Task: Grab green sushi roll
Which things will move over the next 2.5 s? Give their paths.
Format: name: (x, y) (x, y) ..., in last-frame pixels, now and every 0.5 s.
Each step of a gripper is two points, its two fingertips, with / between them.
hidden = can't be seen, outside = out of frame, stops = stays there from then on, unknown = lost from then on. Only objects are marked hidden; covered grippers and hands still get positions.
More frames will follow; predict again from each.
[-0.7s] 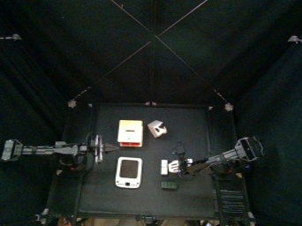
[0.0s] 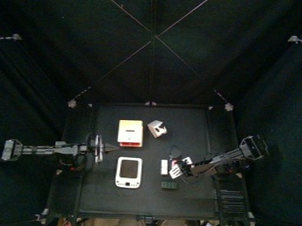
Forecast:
robot's right gripper: (167, 170)/(175, 164) (167, 183)/(171, 174) (166, 191)/(170, 180) stops

